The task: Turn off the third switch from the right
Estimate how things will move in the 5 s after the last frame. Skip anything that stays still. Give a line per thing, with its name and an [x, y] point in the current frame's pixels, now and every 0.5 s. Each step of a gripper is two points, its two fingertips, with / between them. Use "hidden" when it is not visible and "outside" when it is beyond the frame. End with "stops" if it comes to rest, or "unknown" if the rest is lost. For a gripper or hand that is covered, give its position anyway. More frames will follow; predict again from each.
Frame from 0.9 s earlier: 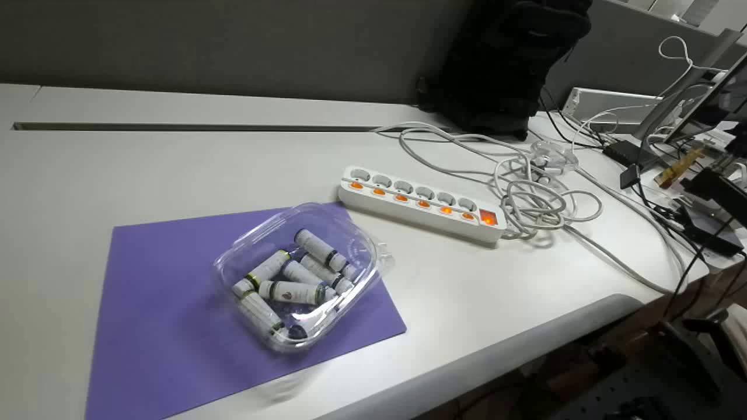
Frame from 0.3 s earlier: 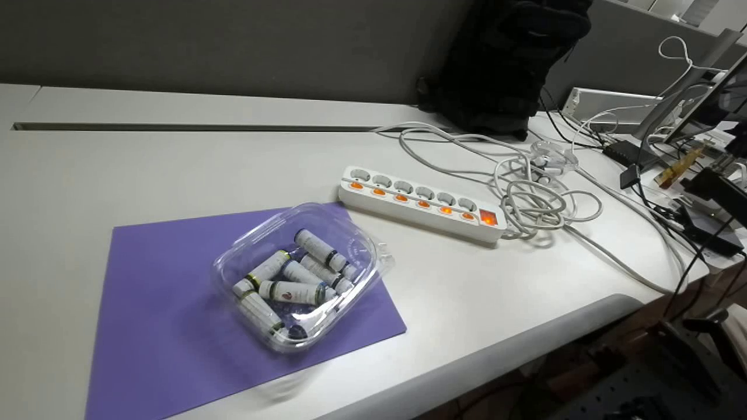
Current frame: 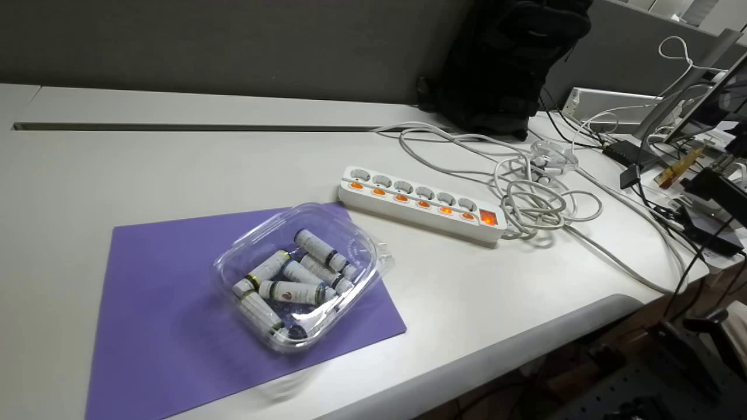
black robot gripper: outside outside [540, 68]/[594, 90] [519, 112]/[550, 125] [498, 157]/[505, 161] [490, 169]/[494, 171] [481, 178]/[486, 180] [463, 193]/[468, 196] [452, 205]/[456, 206] [448, 210]/[453, 211] [448, 210]/[453, 211]

